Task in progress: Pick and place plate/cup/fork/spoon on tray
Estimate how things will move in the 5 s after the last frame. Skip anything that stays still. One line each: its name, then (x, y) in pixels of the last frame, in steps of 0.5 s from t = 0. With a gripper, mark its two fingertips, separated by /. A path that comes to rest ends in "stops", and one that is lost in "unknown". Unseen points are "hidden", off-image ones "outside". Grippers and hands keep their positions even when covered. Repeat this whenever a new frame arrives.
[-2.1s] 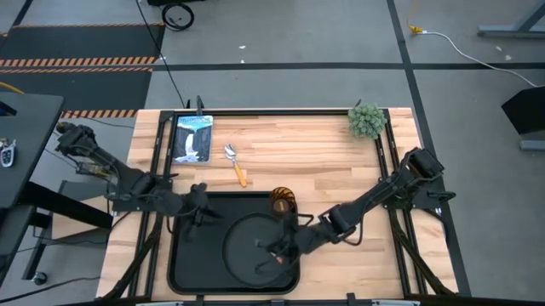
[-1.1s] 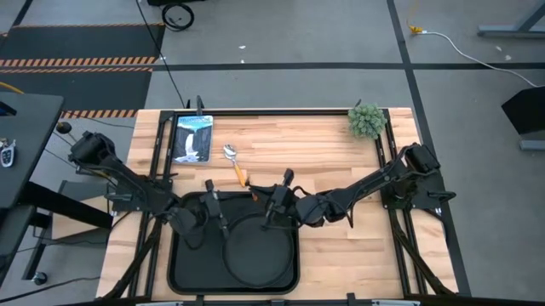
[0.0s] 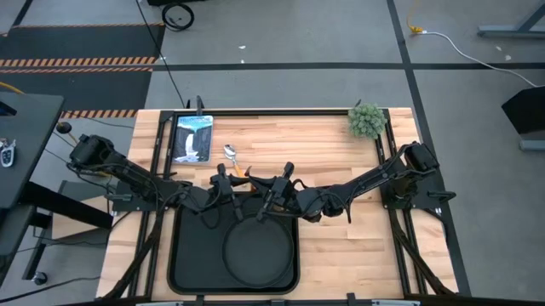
fork with orange handle: (250, 179) (249, 183) (238, 203) (218, 223) (209, 233) (214, 238) stops
left gripper: (252, 179)/(255, 192) (252, 184)/(253, 187) (237, 208)/(238, 212) (214, 230)/(216, 234) (206, 242)/(209, 244) (211, 248)/(214, 249) (210, 250)/(217, 251) (207, 249)/(216, 251) (207, 226)/(215, 231) (220, 199)/(228, 202) (227, 179)/(237, 179)
right gripper: (248, 176)/(249, 179) (247, 176)/(248, 182) (264, 192)/(262, 206) (288, 186)/(285, 201) (302, 174)/(299, 186) (306, 167)/(302, 180) (307, 166)/(303, 178) (307, 166)/(303, 178) (307, 164)/(303, 176) (322, 146)/(319, 156) (336, 159)/(334, 167)

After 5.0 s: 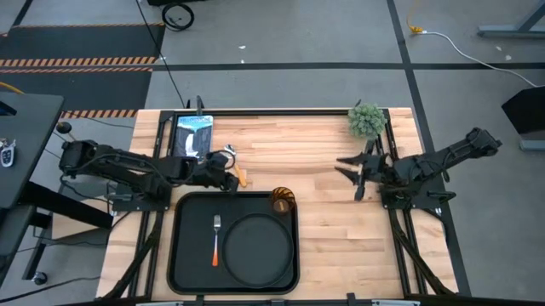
spoon with light orange handle: (236, 165) (236, 165) (236, 165) (236, 165) (236, 165) (236, 165) (236, 164) (234, 162) (230, 159) (220, 181) (206, 219)
left gripper: (227, 179)/(237, 179) (231, 177)/(241, 175) (234, 176)/(245, 173) (234, 175)/(245, 171) (234, 175)/(245, 171) (235, 175)/(244, 171) (236, 173)/(242, 171) (233, 171)/(237, 170) (228, 169)/(233, 168) (216, 190)/(221, 190) (201, 227)/(206, 229)
right gripper: (336, 159)/(334, 167) (333, 184)/(333, 193) (336, 195)/(338, 201) (335, 190)/(338, 195) (334, 185)/(337, 190) stops

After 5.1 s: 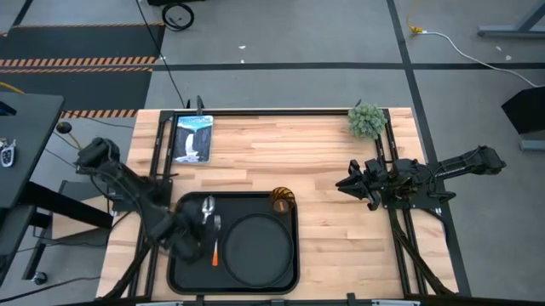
spoon with light orange handle: (203, 226) (201, 242) stops
left gripper: (198, 235)/(203, 236) (197, 250)/(202, 252) (197, 247)/(202, 248) (195, 246)/(202, 248) (193, 245)/(204, 249) (195, 243)/(206, 247) (230, 225)/(227, 239) (265, 212)/(262, 228) (301, 202)/(299, 216) (308, 207)/(305, 220) (296, 205)/(292, 218)

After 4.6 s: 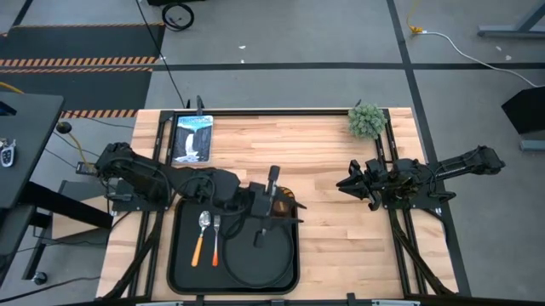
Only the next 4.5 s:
left gripper: (307, 208)/(305, 222) (293, 204)/(289, 218) (230, 217)/(224, 229) (204, 224)/(198, 232) (203, 218)/(196, 227) (201, 212)/(194, 222) (200, 207)/(192, 218) stops

